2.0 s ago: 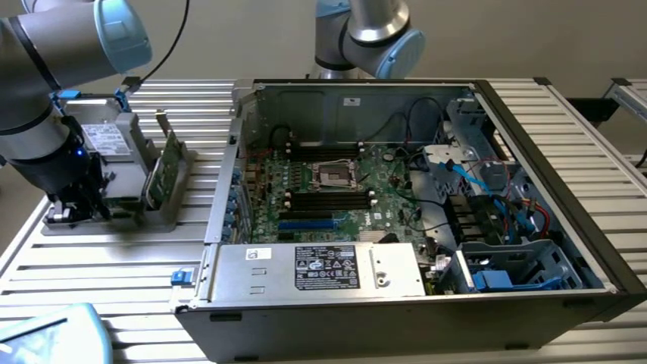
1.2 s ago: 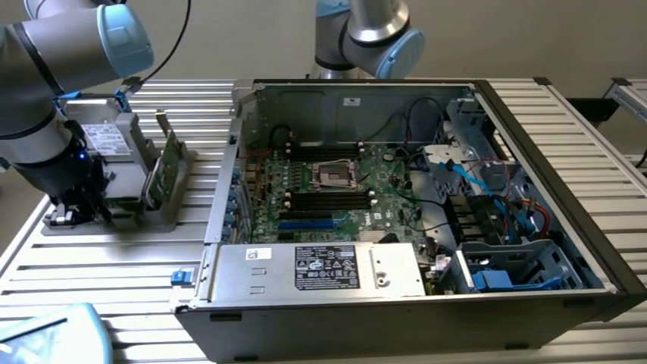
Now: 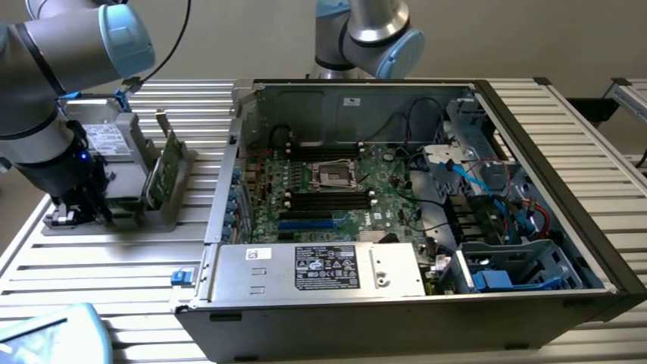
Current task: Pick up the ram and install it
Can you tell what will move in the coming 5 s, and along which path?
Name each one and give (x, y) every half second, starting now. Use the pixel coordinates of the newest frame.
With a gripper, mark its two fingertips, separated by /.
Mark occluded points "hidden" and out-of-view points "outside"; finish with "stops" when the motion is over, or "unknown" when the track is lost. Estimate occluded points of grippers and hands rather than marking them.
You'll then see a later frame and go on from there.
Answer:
green RAM stick: (93, 214) (93, 214) (93, 214) (93, 214) (91, 212) (89, 209) (86, 206) (82, 201) (76, 193) (70, 186) (66, 177)
gripper: (103, 217)/(103, 219) (102, 216)/(102, 218) (101, 215)/(100, 217) (100, 213)/(99, 215) (98, 211)/(97, 213) (96, 209)/(96, 210) (94, 206)/(94, 208) (91, 201)/(90, 203) (86, 194)/(85, 195) (82, 183)/(81, 185) (80, 173)/(79, 175)

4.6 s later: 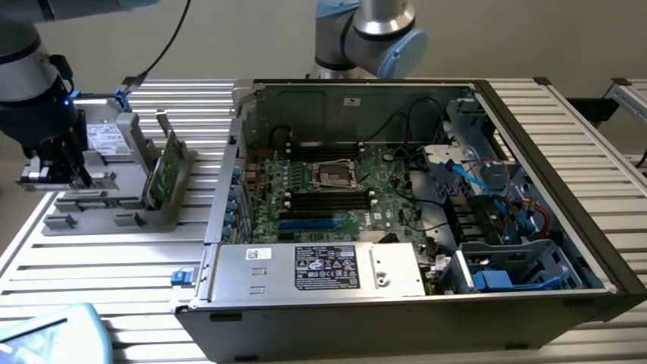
green RAM stick: (69, 184) (65, 175) (65, 164) (68, 154) (73, 144) (81, 132) (90, 126) (99, 121) (107, 118) (123, 118) (140, 117)
gripper: (81, 181)/(80, 183) (80, 171)/(79, 173) (80, 161)/(80, 163) (85, 152)/(84, 154) (92, 142)/(91, 144) (101, 129)/(100, 131) (111, 122)/(111, 124) (120, 117)/(119, 119) (130, 115)/(129, 117) (146, 115)/(145, 117) (162, 114)/(162, 116)

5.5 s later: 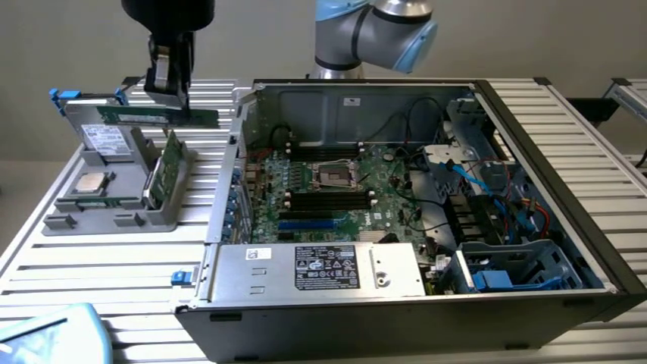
green RAM stick: (159, 117) (178, 116) (197, 115) (217, 114) (237, 113) (257, 112) (276, 112) (295, 112) (313, 117) (328, 120) (329, 117)
gripper: (181, 114)/(181, 116) (201, 113)/(200, 115) (220, 112)/(220, 114) (239, 112)/(239, 114) (258, 111)/(258, 113) (277, 111)/(277, 113) (296, 110)/(296, 112) (315, 111)/(315, 113) (333, 116)/(333, 118) (347, 118)/(347, 120) (346, 115)/(346, 117)

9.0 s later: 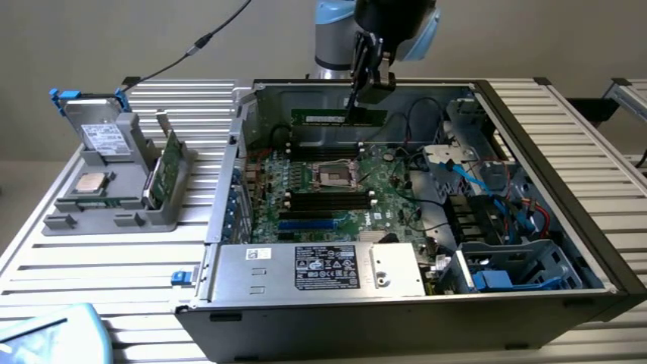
green RAM stick: (339, 118) (336, 122) (334, 125) (332, 129) (331, 133) (331, 139) (330, 144) (330, 149) (330, 154) (330, 160) (331, 166)
gripper: (354, 115)/(354, 116) (354, 116)/(354, 118) (350, 121)/(351, 123) (346, 126)/(347, 128) (345, 131)/(346, 133) (345, 136)/(345, 138) (344, 141)/(345, 142) (344, 146)/(344, 147) (344, 151)/(344, 153) (343, 156)/(344, 158) (343, 162)/(343, 164)

